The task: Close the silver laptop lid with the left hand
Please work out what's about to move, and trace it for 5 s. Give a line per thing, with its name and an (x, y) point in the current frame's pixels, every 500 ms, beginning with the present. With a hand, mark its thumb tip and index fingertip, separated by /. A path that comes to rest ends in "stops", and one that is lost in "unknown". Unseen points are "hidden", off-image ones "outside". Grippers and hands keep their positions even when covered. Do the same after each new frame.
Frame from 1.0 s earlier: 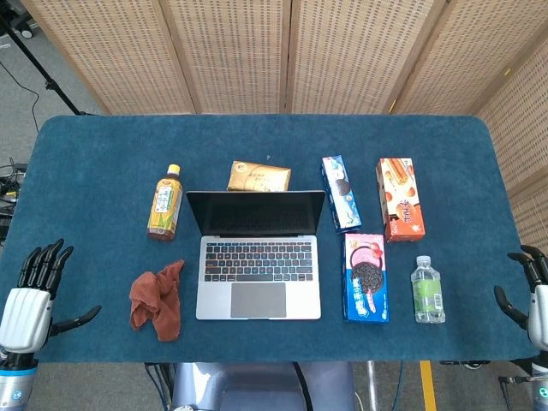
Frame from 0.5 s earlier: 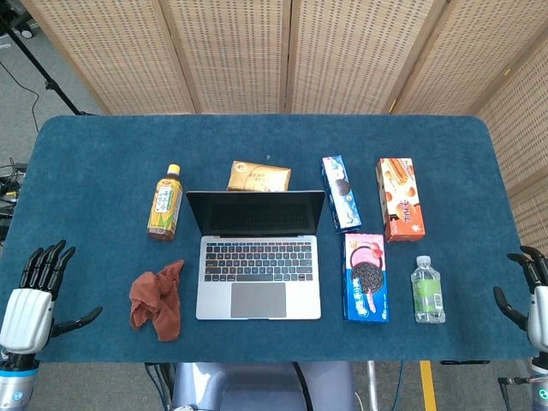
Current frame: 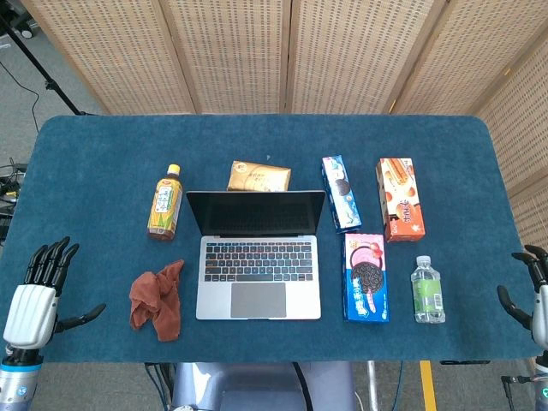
left robot hand: (104, 306)/(78, 245) (122, 283)/(99, 218) (152, 254)/(140, 187) (176, 244)/(177, 177) (189, 241)/(201, 180) (203, 235)/(221, 177) (223, 236)/(243, 179) (235, 236)/(256, 181) (242, 237)/(259, 191) (247, 239)/(257, 196) (248, 241)/(256, 201)
right robot hand: (499, 287)/(513, 254) (501, 286)/(515, 254) (501, 286)/(515, 254) (504, 286)/(518, 253) (508, 285)/(522, 253) (510, 285)/(525, 253) (514, 285)/(529, 253) stops

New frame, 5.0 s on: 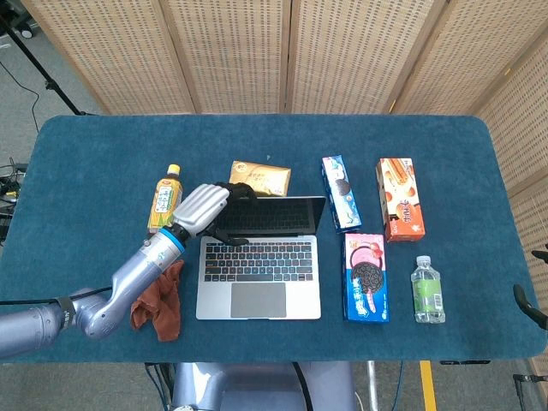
silver laptop: (258, 258) (258, 263) (259, 269) (259, 276) stops
left robot hand: (248, 241)/(256, 201) (248, 250)/(257, 214) (252, 259)/(261, 222) (254, 270)/(263, 231) (252, 278)/(260, 241) (251, 286)/(258, 254) (254, 297)/(262, 266) (254, 304)/(262, 275) (252, 308)/(259, 281) (250, 313)/(256, 287) (247, 317)/(253, 293)
right robot hand: (516, 286)/(533, 253) (513, 287)/(529, 253) (512, 287)/(527, 253) (510, 289)/(526, 255) (510, 292)/(525, 258) (512, 297)/(526, 263) (518, 308)/(532, 274) (521, 316)/(534, 282) (520, 318)/(534, 284) (518, 319)/(533, 285) (516, 320)/(531, 286)

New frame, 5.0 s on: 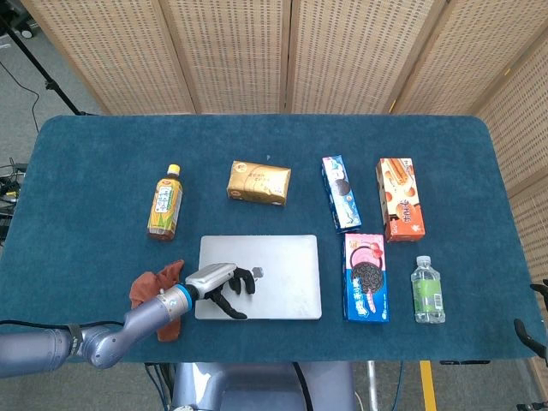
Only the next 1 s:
left robot hand: (247, 317)/(253, 293) (244, 318)/(250, 294) (243, 289)/(249, 261)

